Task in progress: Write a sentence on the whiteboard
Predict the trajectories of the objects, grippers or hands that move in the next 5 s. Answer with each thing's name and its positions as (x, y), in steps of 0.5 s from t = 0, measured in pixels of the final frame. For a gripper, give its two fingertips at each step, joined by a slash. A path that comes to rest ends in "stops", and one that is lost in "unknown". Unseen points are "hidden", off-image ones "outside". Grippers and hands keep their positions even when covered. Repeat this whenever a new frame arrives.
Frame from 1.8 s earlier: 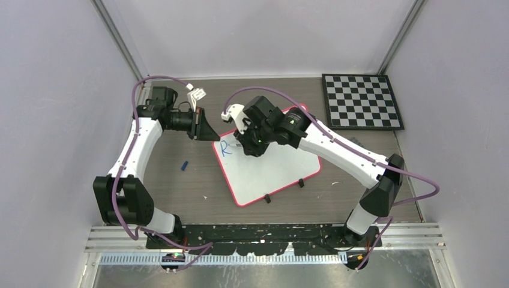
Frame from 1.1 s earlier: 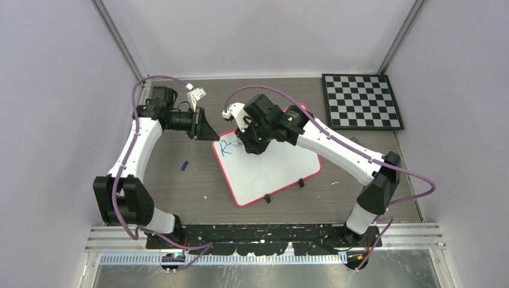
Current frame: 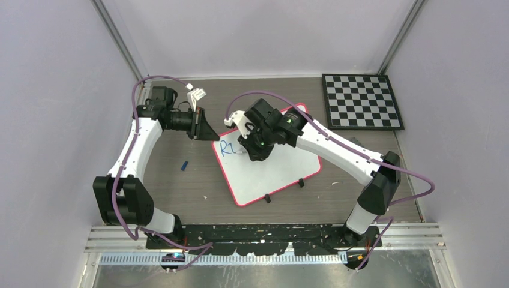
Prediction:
robot's right gripper: (253, 158)/(254, 155) (248, 148)/(250, 146) (248, 149)/(249, 147) (253, 150)/(254, 148) (254, 149)/(256, 147) (253, 149)/(254, 147) (253, 151)/(254, 148) (255, 153)/(256, 151) stops

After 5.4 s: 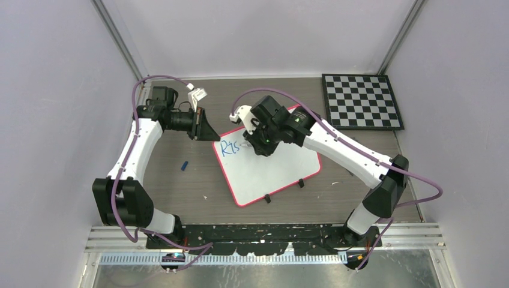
marker pen: (251, 145) (255, 143) (255, 140) (254, 140) (254, 145) (255, 147) (257, 144) (260, 143) (261, 144) (259, 147) (265, 137)
robot's right gripper: (258, 152)/(260, 149) (261, 149)/(262, 147) (261, 145)/(262, 143) (258, 146)/(259, 143) (258, 153)/(260, 150) (260, 154)/(262, 151) (262, 152)/(264, 150) (265, 148)/(267, 146) (266, 149)/(268, 147) (264, 155)/(266, 153) (269, 143)/(271, 142)

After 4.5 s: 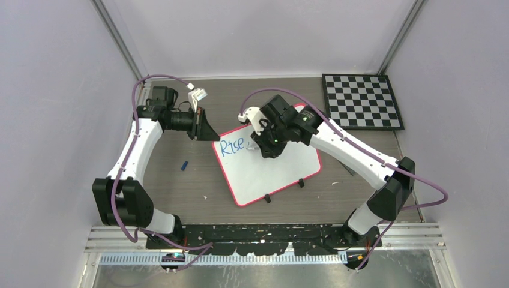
marker pen: (259, 147) (265, 136) (270, 130) (269, 133) (268, 136) (266, 137) (264, 138) (269, 140) (264, 144) (272, 135) (272, 129)
robot's right gripper: (264, 155)/(266, 153) (269, 143)/(271, 141) (275, 139)/(276, 137) (275, 146)/(277, 144) (274, 143)/(276, 141) (272, 143)/(274, 141) (270, 146)/(271, 144) (276, 147)/(278, 145) (271, 152)/(273, 150) (277, 142)/(278, 140) (277, 137)/(278, 135)

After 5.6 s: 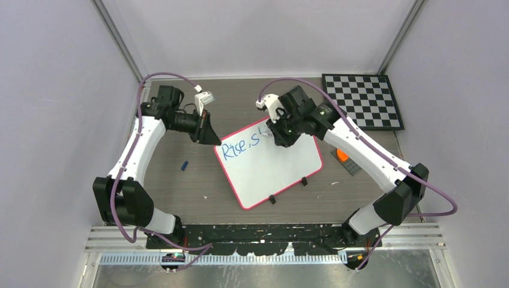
marker pen: (273, 134) (275, 142) (274, 134) (276, 136) (278, 139) (286, 130) (287, 129) (286, 132) stops
robot's left gripper: (221, 142)/(222, 142) (221, 143)/(221, 143) (221, 143)/(222, 143) (221, 143)/(222, 143) (222, 142)/(223, 142) (224, 131)/(225, 133) (227, 135)/(230, 138) (231, 137)/(231, 137) stops
robot's right gripper: (278, 142)/(280, 140) (280, 151)/(281, 149) (279, 142)/(281, 140) (281, 142)/(282, 140) (283, 152)/(285, 149) (289, 139)/(291, 137) stops

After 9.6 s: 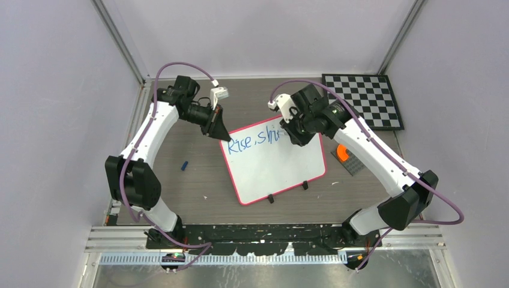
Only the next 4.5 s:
marker pen: (288, 134) (291, 131) (293, 135) (294, 133) (295, 132) (299, 130) stops
robot's right gripper: (294, 141)/(296, 139) (296, 139)/(298, 137) (299, 145)/(301, 143) (298, 140)/(300, 138) (299, 141)/(301, 139) (305, 139)/(307, 137) (303, 134)/(305, 132) (300, 137)/(302, 135) (301, 144)/(303, 142) (306, 143)/(308, 141)

